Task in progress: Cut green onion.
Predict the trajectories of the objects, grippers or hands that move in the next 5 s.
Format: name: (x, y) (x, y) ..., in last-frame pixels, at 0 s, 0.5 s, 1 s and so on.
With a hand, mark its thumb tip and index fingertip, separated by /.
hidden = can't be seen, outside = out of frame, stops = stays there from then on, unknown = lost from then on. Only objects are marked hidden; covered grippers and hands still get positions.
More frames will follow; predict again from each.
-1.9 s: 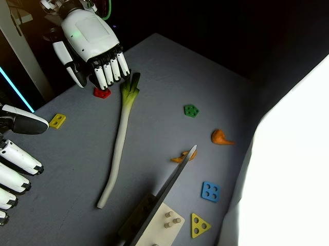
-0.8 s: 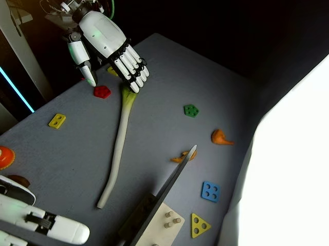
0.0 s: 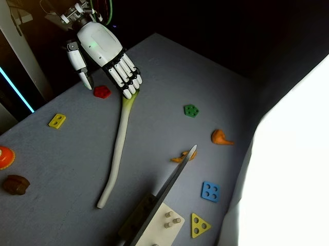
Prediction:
large steel kitchen knife: (157, 206) (157, 206) (157, 206) (157, 206) (157, 206) (157, 206) (157, 206) (156, 206) (154, 205) (140, 199) (114, 191)
right robot hand: (91, 89)/(129, 98) (91, 95)/(127, 105) (90, 92)/(125, 101) (89, 95)/(123, 104) (92, 97)/(125, 106) (94, 98)/(127, 106) (93, 98)/(126, 106) (92, 98)/(125, 106) (92, 97)/(124, 106) stops

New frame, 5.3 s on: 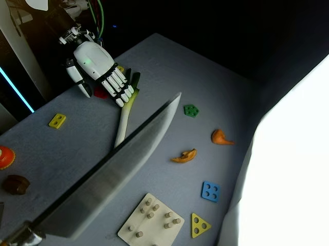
large steel kitchen knife: (96, 188) (95, 180) (94, 173) (95, 164) (99, 153) (102, 143) (107, 143) (103, 149) (92, 157) (79, 165) (80, 172)
left robot hand: outside outside outside (38, 193)/(71, 217) (42, 179)/(74, 201) (47, 167)/(78, 187) (55, 166)/(84, 186) (53, 172)/(82, 193) (37, 185)/(68, 207) (20, 196)/(52, 220) (13, 200)/(45, 224)

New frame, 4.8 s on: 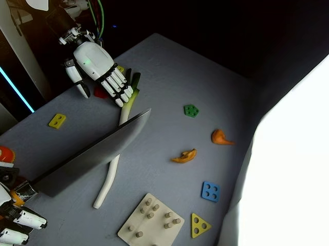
green onion: (119, 139) (120, 139) (120, 140) (120, 142) (120, 145) stops
large steel kitchen knife: (74, 168) (89, 178) (105, 187) (122, 190) (139, 194) (149, 196) (153, 199) (152, 200) stops
right robot hand: (88, 97)/(121, 106) (88, 97)/(122, 106) (90, 98)/(123, 107) (93, 100)/(127, 110) (97, 102)/(132, 114) (102, 105)/(137, 119) (105, 105)/(141, 121) (111, 104)/(147, 120) stops

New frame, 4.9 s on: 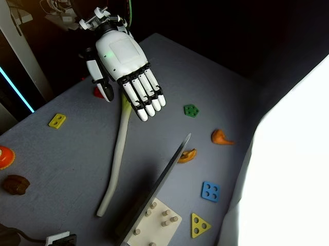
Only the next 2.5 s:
left robot hand: outside outside outside outside (71, 229)/(82, 245) (34, 170)/(44, 228)
right robot hand: (111, 101)/(145, 120) (109, 101)/(144, 120) (109, 101)/(145, 120) (109, 101)/(144, 121) (105, 101)/(141, 120) (89, 98)/(114, 112)

